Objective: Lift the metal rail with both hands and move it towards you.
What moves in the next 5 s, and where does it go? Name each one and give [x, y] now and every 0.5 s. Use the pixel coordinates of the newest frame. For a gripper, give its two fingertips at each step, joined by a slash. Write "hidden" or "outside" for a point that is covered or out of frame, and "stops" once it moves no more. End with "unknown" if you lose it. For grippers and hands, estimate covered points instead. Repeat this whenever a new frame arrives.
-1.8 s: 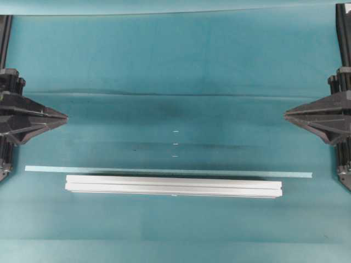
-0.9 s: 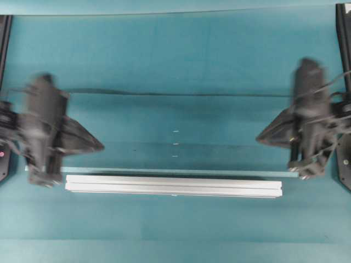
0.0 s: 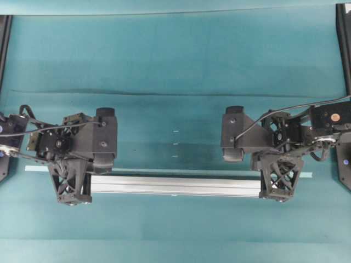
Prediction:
silver metal rail: [174, 186] [174, 186] [174, 186] [174, 186] [174, 185] [174, 185] [174, 185] [174, 184] [174, 180] [174, 163] [172, 142]
robot's left gripper: [120, 171]/[120, 172] [115, 154]/[113, 194] [119, 159]/[117, 197] [119, 162]/[118, 199] [120, 165]/[119, 200] [121, 166]/[120, 201] [120, 178]/[119, 190] [120, 178]/[120, 190] [125, 176]/[125, 189] [114, 162]/[113, 177] [102, 135]/[102, 151]
robot's right gripper: [249, 172]/[249, 169] [247, 194]/[246, 157] [238, 205]/[235, 168] [237, 206]/[235, 170] [237, 205]/[235, 171] [236, 206]/[235, 172] [234, 198]/[234, 186] [234, 198]/[234, 186] [238, 196]/[237, 183] [249, 177]/[248, 162] [262, 156]/[262, 139]

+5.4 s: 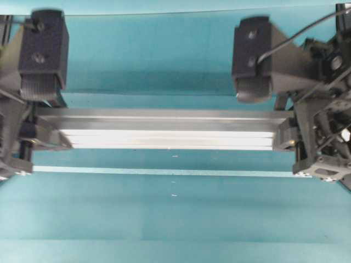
silver metal rail: [169, 129] [169, 124] [172, 132] [174, 140] [176, 147] [176, 151] [177, 156] [176, 160] stops
robot's left gripper: [89, 122]/[89, 140] [85, 117]/[86, 137] [96, 113]/[98, 129] [108, 133]/[109, 147] [114, 143]/[115, 155] [115, 147]/[116, 159] [116, 150]/[117, 161] [117, 153]/[118, 165] [117, 154]/[117, 165] [120, 154]/[121, 165] [121, 154]/[122, 166]
robot's right gripper: [268, 150]/[268, 132] [269, 147]/[269, 128] [267, 134]/[268, 117] [250, 148]/[252, 134] [240, 158]/[241, 145] [238, 165]/[238, 153] [235, 169]/[236, 157] [234, 173]/[235, 161] stops

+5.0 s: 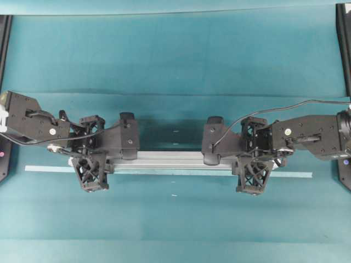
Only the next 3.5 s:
robot's left gripper: [121, 154]/[122, 166] [123, 154]/[124, 166] [118, 143]/[122, 173] [115, 141]/[119, 174] [115, 141]/[119, 173] [109, 138]/[112, 173] [101, 122]/[100, 163] [89, 111]/[85, 155]
robot's right gripper: [233, 174]/[233, 162] [232, 184]/[235, 159] [229, 185]/[233, 160] [227, 187]/[232, 159] [226, 176]/[231, 147] [222, 172]/[227, 142] [229, 161]/[233, 126] [257, 145]/[255, 104]

